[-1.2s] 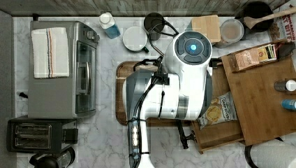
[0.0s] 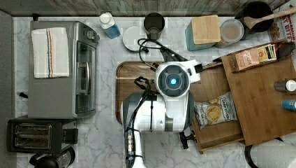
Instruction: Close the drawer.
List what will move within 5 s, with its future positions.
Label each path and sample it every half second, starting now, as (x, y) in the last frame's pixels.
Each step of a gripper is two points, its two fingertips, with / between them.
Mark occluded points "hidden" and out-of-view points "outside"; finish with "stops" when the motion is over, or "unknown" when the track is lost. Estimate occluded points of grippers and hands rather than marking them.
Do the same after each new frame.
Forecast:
wooden drawer with black handle: (217, 105) (217, 105) (217, 105) (217, 105) (219, 105) (222, 104) (234, 100) (257, 94) (260, 93) stops
bag of potato chips: (215, 111) (215, 111) (215, 111) (215, 111) (216, 110) (219, 110) (221, 109) hidden hidden hidden hidden
gripper: (169, 75)/(165, 73) (158, 93)/(154, 93) (161, 102)/(157, 103) (163, 107)/(160, 108) (172, 122)/(169, 123) (180, 118)/(177, 119) (191, 114)/(187, 116) (218, 107)/(215, 109) stops

